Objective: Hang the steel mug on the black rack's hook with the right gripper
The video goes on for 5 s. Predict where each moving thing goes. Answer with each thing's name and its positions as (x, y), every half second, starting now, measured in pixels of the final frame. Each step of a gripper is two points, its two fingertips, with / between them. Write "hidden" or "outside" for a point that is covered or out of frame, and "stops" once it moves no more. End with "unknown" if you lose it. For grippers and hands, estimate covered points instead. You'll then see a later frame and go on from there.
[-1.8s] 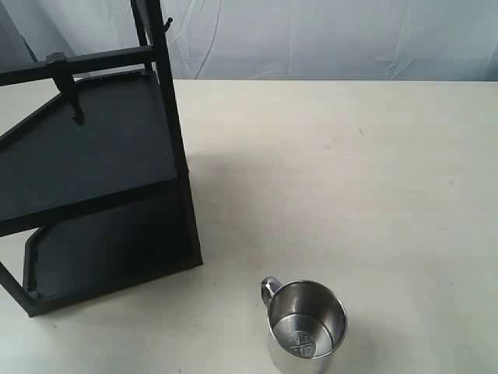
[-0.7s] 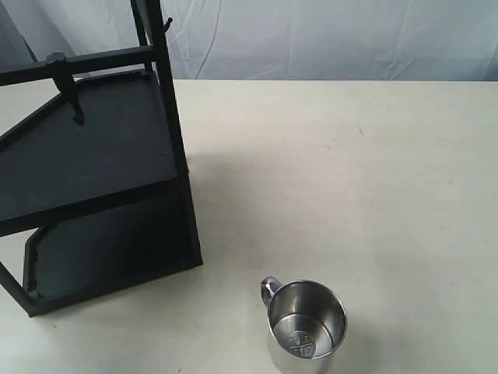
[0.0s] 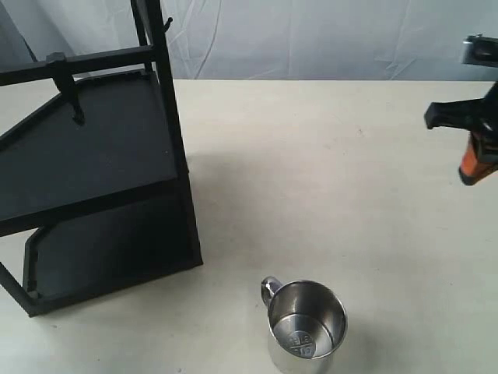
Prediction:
steel mug: (305, 328) (305, 328) (305, 328) (305, 328) (306, 319) (224, 303) (135, 242) (62, 185) (67, 185) (74, 184) (78, 184)
robot's right gripper: (462, 176)/(462, 176) (317, 225)/(360, 216) (325, 312)/(371, 303) (322, 319)/(367, 312) (326, 320)/(351, 316) (268, 312)/(270, 310) (153, 209)/(155, 209) (106, 202)/(108, 202) (112, 208)/(114, 208) (118, 203)/(120, 203) (126, 199)/(128, 199)

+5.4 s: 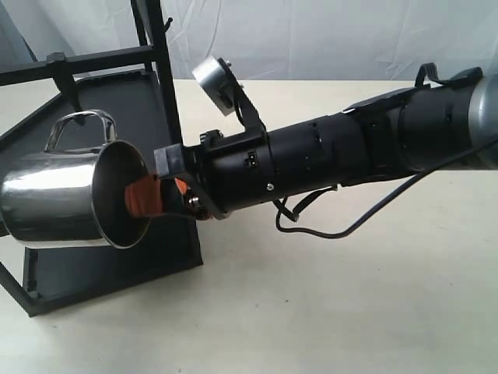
steel mug: (74, 192) (73, 192) (73, 192) (82, 185) (90, 182) (94, 180) (97, 179) stops
robot's right gripper: (120, 209)/(122, 210) (118, 211)/(120, 211) (119, 210)/(121, 211) (117, 210)/(122, 211) (111, 217)/(133, 221) (146, 188)/(165, 195) (150, 197)/(169, 202) (183, 167)/(198, 176) (230, 166)/(230, 166) (266, 138)/(266, 138) outside

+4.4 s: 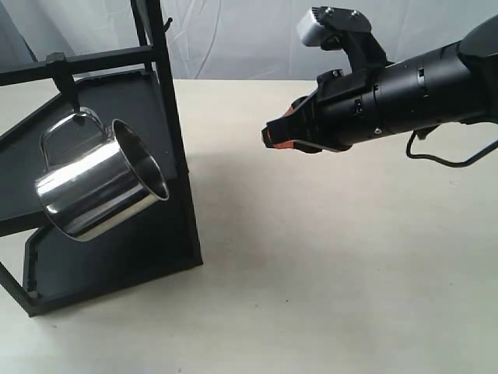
robot's right gripper: (266, 138)/(266, 138) (309, 85)/(309, 85) outside outside outside outside outside stops

